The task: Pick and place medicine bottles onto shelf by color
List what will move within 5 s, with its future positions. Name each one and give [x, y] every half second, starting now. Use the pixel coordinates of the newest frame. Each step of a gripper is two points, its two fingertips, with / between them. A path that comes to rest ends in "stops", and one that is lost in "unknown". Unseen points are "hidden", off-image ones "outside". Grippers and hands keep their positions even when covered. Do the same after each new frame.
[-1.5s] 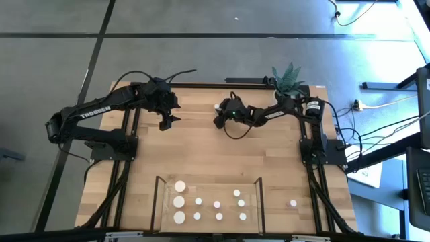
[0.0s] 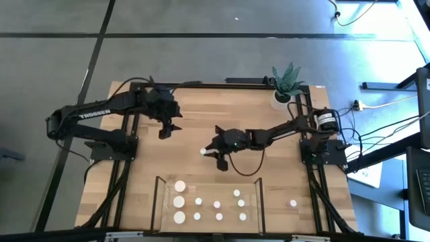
green bottle with white cap: [203, 151] [203, 164] [202, 177] [202, 185] stops
robot's left gripper: [182, 118]/[182, 129] [183, 132]/[181, 144] [183, 144]/[180, 156] [183, 146]/[179, 159] [183, 146]/[179, 159] [183, 150]/[178, 162] stops
robot's right gripper: [204, 155]/[204, 150] [203, 173]/[202, 168] [205, 183]/[203, 178] [204, 188]/[202, 183] stops

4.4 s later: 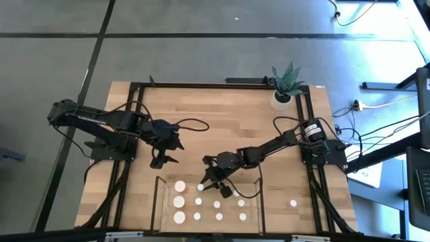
robot's left gripper: [184, 150]/[179, 162] [184, 150]/[179, 162] [184, 150]/[179, 162] [184, 150]/[179, 162] [184, 150]/[179, 162] [184, 150]/[179, 162] [184, 150]/[179, 162] [185, 150]/[180, 162] [193, 159]/[185, 172] [201, 165]/[193, 178] [201, 173]/[193, 186]
robot's right gripper: [203, 190]/[200, 185] [203, 190]/[200, 185] [202, 190]/[199, 184] [202, 190]/[198, 181] [203, 190]/[199, 181] [209, 191]/[205, 183] [217, 183]/[213, 175] [245, 168]/[244, 159] [270, 177]/[269, 167] [291, 197]/[288, 187] [294, 206]/[290, 196]

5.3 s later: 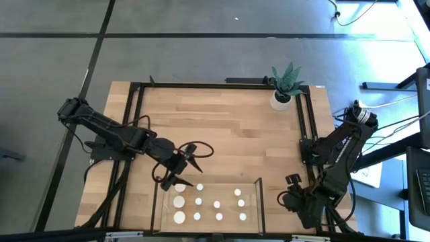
robot's left gripper: [202, 173]/[193, 186] [207, 163]/[201, 176] stops
robot's right gripper: [292, 210]/[288, 199] [289, 217]/[285, 207] [288, 221]/[284, 211] [288, 222]/[283, 212] [288, 222]/[285, 211] [293, 220]/[288, 205] [293, 220]/[289, 206] [289, 214]/[290, 201] [293, 211]/[295, 198] [292, 208]/[294, 195] [292, 206]/[293, 197]

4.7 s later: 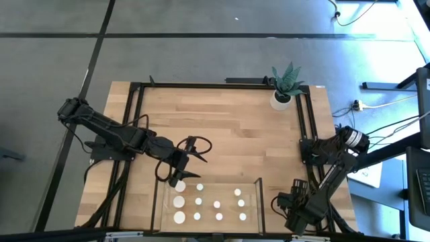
robot's left gripper: [207, 163]/[201, 176] [207, 163]/[201, 176] [207, 163]/[201, 176] [207, 163]/[201, 176] [207, 162]/[201, 176] [207, 162]/[201, 176] [204, 159]/[200, 173] [203, 160]/[199, 174] [203, 160]/[198, 174] [203, 160]/[199, 174] [199, 169]/[194, 183]
robot's right gripper: [292, 207]/[293, 195] [291, 205]/[292, 198] [287, 205]/[289, 199] [286, 198]/[289, 193] [280, 187]/[284, 182] [258, 161]/[260, 155] [231, 150]/[234, 145] [234, 149]/[237, 145] [233, 150]/[236, 146] [218, 146]/[221, 142] [217, 147]/[220, 143]

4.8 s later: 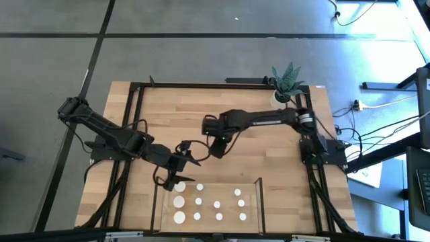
robot's left gripper: [201, 166]/[195, 180] [198, 172]/[192, 186] [197, 174]/[191, 187] [197, 174]/[191, 187] [197, 173]/[191, 187] [197, 171]/[192, 185] [199, 158]/[197, 172] [206, 139]/[204, 152] [216, 140]/[213, 151] stops
robot's right gripper: [220, 145]/[222, 140] [218, 149]/[220, 145] [218, 151]/[220, 146] [215, 151]/[218, 145] [215, 153]/[219, 144] [218, 145]/[222, 136] [229, 142]/[233, 130] [241, 153]/[245, 139] [246, 152]/[249, 137] stops

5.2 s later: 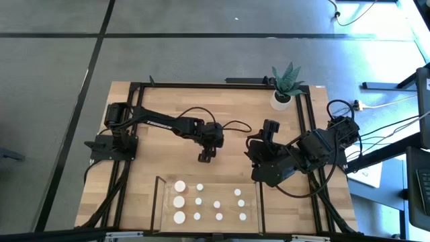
robot's left gripper: [218, 142]/[216, 153] [220, 139]/[219, 150] [220, 140]/[218, 151] [219, 142]/[218, 151] [219, 144]/[218, 149] [218, 146]/[217, 150] [216, 151]/[215, 155] [214, 169]/[212, 173] [216, 183]/[214, 187] [217, 187]/[215, 191] [217, 188]/[215, 192]

